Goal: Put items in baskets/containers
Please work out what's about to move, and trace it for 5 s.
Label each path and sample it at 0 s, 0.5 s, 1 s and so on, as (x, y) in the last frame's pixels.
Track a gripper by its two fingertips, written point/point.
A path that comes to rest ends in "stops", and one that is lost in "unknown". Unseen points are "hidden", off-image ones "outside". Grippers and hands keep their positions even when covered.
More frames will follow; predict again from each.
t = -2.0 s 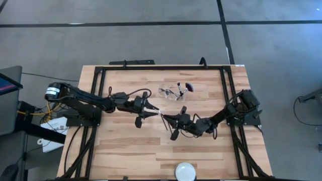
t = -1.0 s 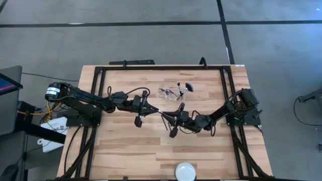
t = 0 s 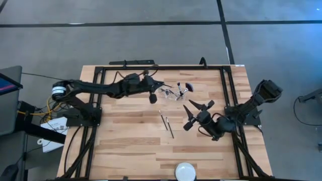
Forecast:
makeup brush with black handle: (164, 85) (166, 87) (168, 90) stops
thin black makeup brush: (170, 128) (170, 128) (170, 128) (170, 128) (170, 128) (170, 128) (170, 129) (171, 129) (173, 128) (164, 118) (155, 115)
robot's left gripper: (164, 83)/(164, 83) (168, 89)/(168, 90) (167, 84)/(168, 88) (151, 94)/(151, 98) (147, 99)/(148, 102) (147, 98)/(148, 102) (147, 98)/(148, 101) (148, 98)/(148, 101) (150, 116)/(149, 120) (156, 115)/(156, 118) (157, 113)/(156, 116)
robot's right gripper: (184, 105)/(189, 100) (182, 101)/(187, 96) (172, 107)/(175, 102) (164, 117)/(167, 113) (167, 119)/(171, 116) (167, 125)/(171, 121) (168, 127)/(171, 124) (172, 126)/(172, 125) (169, 124)/(169, 124) (161, 117)/(161, 117) (157, 116)/(157, 115)

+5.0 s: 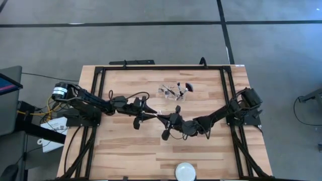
thin black makeup brush: (155, 115) (154, 115) (154, 115) (154, 114) (154, 113) (155, 112) (159, 98) (158, 87) (156, 83) (157, 90) (159, 93)
robot's left gripper: (157, 113)/(156, 116) (157, 113)/(156, 115) (156, 113)/(156, 114) (157, 112)/(156, 115) (157, 111)/(156, 115) (157, 112)/(156, 113) (161, 102)/(161, 102) (159, 81)/(159, 81) (158, 83)/(158, 83) (155, 89)/(155, 89) (156, 89)/(157, 92)
robot's right gripper: (157, 116)/(157, 115) (157, 115)/(157, 115) (157, 116)/(157, 116) (157, 115)/(157, 114) (157, 114)/(157, 114) (156, 113)/(157, 112) (170, 103)/(175, 98) (174, 105)/(179, 99) (174, 103)/(179, 98) (174, 103)/(179, 98) (163, 114)/(166, 109)

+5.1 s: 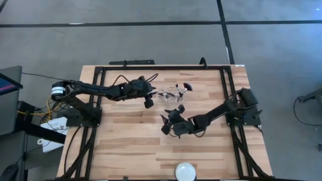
thin silver-tipped makeup brush: (164, 120) (163, 120) (162, 121) (161, 120) (156, 120) (155, 120) (155, 120) (155, 120) (155, 119) (153, 122) (148, 131)
robot's left gripper: (156, 89)/(157, 92) (156, 88)/(157, 92) (158, 98)/(158, 102) (149, 114)/(149, 118) (152, 114)/(151, 118) (150, 115)/(149, 119) (151, 115)/(151, 118) (151, 115)/(151, 118) (151, 116)/(151, 116) (151, 116)/(151, 116) (145, 122)/(144, 125)
robot's right gripper: (161, 115)/(165, 110) (159, 118)/(162, 115) (161, 116)/(161, 115) (158, 117)/(159, 117) (153, 117)/(153, 117) (152, 118)/(152, 118) (152, 118)/(152, 118) (151, 118)/(151, 117) (151, 117)/(151, 117) (151, 119)/(152, 117) (148, 129)/(150, 126)

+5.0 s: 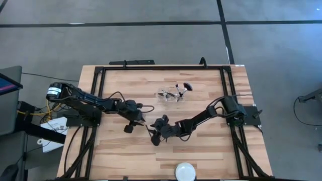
thin silver-tipped makeup brush: (148, 131) (147, 129) (150, 130) (152, 130) (152, 129) (153, 128) (154, 126) (158, 119) (170, 103) (176, 94) (179, 88)
robot's left gripper: (145, 122)/(144, 125) (146, 125)/(143, 129) (148, 127)/(147, 130) (147, 127)/(147, 127) (147, 126)/(147, 127) (149, 125)/(149, 125) (149, 125)/(149, 125) (149, 115)/(148, 117) (141, 112)/(140, 114) (142, 108)/(141, 110) (144, 108)/(144, 110)
robot's right gripper: (148, 129)/(150, 126) (147, 126)/(149, 121) (148, 122)/(150, 118) (153, 131)/(154, 127) (152, 128)/(153, 123) (150, 129)/(151, 126) (152, 126)/(152, 125) (154, 121)/(154, 120) (173, 101)/(173, 101) (180, 92)/(180, 92) (180, 90)/(180, 90)

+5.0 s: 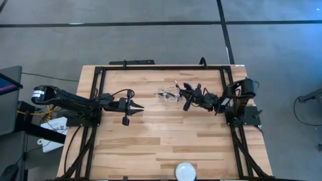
robot's left gripper: (144, 108)/(144, 110) (144, 107)/(144, 109) (144, 107)/(144, 109) (140, 102)/(140, 103) (123, 94)/(123, 94) (121, 97)/(121, 97) (118, 96)/(118, 96) (124, 100)/(124, 100) (127, 107)/(127, 107) (129, 108)/(129, 108) (129, 108)/(129, 109)
robot's right gripper: (180, 90)/(180, 90) (180, 94)/(180, 94) (179, 95)/(181, 93) (190, 95)/(191, 92) (206, 108)/(206, 108) (203, 118)/(203, 118) (203, 111)/(203, 111) (204, 110)/(204, 110) (203, 105)/(203, 105) stops

